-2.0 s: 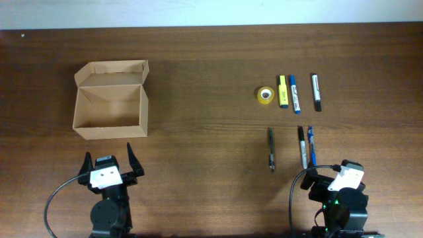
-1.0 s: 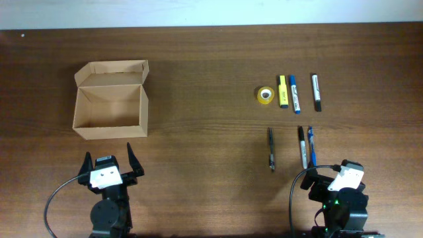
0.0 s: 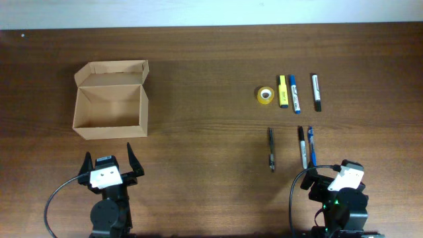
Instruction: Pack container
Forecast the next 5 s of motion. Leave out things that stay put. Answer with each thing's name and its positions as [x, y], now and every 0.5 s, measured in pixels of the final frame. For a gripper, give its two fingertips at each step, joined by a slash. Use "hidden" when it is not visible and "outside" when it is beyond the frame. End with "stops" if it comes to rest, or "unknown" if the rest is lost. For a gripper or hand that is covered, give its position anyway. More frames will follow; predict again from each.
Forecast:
open cardboard box: [111, 100] [111, 100] [111, 100] [111, 100] [111, 100] [111, 100] [112, 104] [165, 86] [199, 81] [206, 93] [209, 99]
robot's left gripper: [90, 154]/[127, 145] [90, 154]/[127, 145] [86, 134]/[128, 130] [95, 58]/[137, 59] [127, 87]/[154, 88] [128, 102]/[148, 100] [147, 105]/[147, 105] [197, 81]/[197, 81] [239, 93]/[239, 93] [229, 103]/[247, 102] [212, 73]/[235, 70]

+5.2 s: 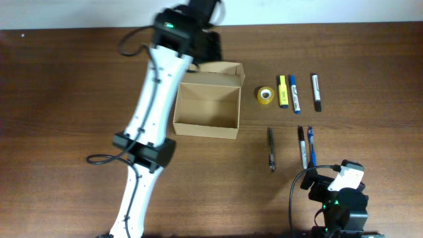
yellow tape roll: [266, 95] [266, 95] [266, 95] [266, 95] [266, 95] [266, 95] [266, 96] [266, 97] [255, 87] [227, 65] [209, 106]
robot's left gripper: [188, 58]/[212, 53] [91, 51]/[123, 37] [70, 55]/[102, 38] stops
robot's right gripper: [311, 163]/[344, 171] [304, 144]/[337, 146] [287, 80]/[322, 74] [258, 70]/[281, 66] [267, 83]/[280, 83] [268, 93]/[279, 93] [266, 97]/[277, 97] [272, 96]/[273, 96] [271, 82]/[271, 82] [232, 63]/[232, 63] [210, 101]/[210, 101]

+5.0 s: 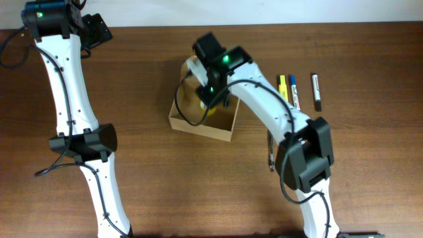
yellow tape roll: [209, 106] [215, 119] [217, 124] stops
yellow highlighter: [283, 91] [283, 91] [283, 91] [283, 91] [283, 91] [282, 91] [275, 84] [224, 74] [198, 79] [205, 90] [211, 100]
robot's right gripper: [210, 101]/[210, 101] [211, 118]/[221, 110] [229, 59]/[244, 51] [286, 76]/[300, 76] [278, 98]/[291, 99] [276, 100]/[287, 101] [278, 105]/[279, 105] [217, 65]/[219, 64] [212, 108]/[213, 107] [212, 116]/[220, 107] [226, 79]/[241, 67]

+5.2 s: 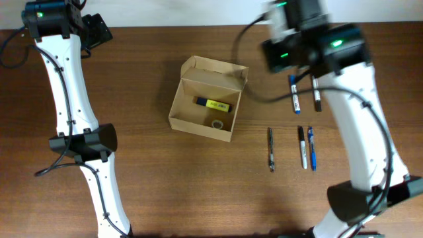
white marker with blue cap: [295, 94] [295, 94] [294, 92] [291, 88] [288, 84] [214, 57] [210, 95] [210, 106] [212, 110] stops
robot's right gripper: [268, 55]/[288, 48] [294, 86]/[310, 87] [289, 97]/[303, 97] [293, 100]/[297, 100] [287, 85]/[287, 85] [218, 65]/[219, 65] [213, 102]/[213, 102] [215, 119]/[219, 112] [209, 84]/[217, 75] [294, 46]/[312, 44] [313, 92]/[329, 95]

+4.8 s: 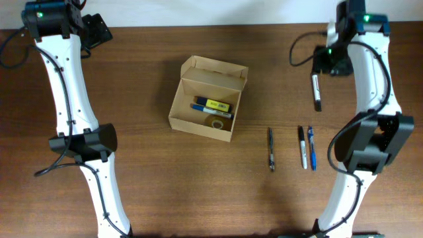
white marker with black cap: [317, 92] [317, 92] [317, 92] [307, 91] [237, 48] [211, 94] [204, 105] [199, 113] stops
robot's right gripper: [313, 75]/[328, 77] [309, 101]/[323, 103] [311, 99]/[319, 100] [307, 99]/[307, 99] [241, 55]/[241, 55] [217, 99]/[217, 98] [209, 119]/[214, 105] [215, 86]/[225, 74] [298, 71]/[321, 65] [272, 135]/[289, 136] [270, 149]/[282, 150]

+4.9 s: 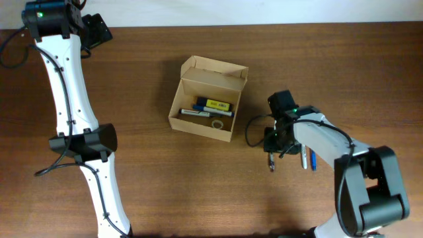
slim dark pen: [271, 149] [277, 147] [267, 106] [238, 107] [208, 108] [205, 113] [202, 119] [198, 124] stops
robot's right gripper: [269, 148]/[283, 149] [278, 148]/[278, 148] [264, 103]/[264, 103] [216, 90]/[216, 90] [207, 106]/[207, 106] [208, 118]/[208, 116] [209, 97]/[217, 83] [313, 49]/[331, 45] [301, 119]/[314, 118] [289, 148]/[301, 148] [288, 145]/[300, 145]

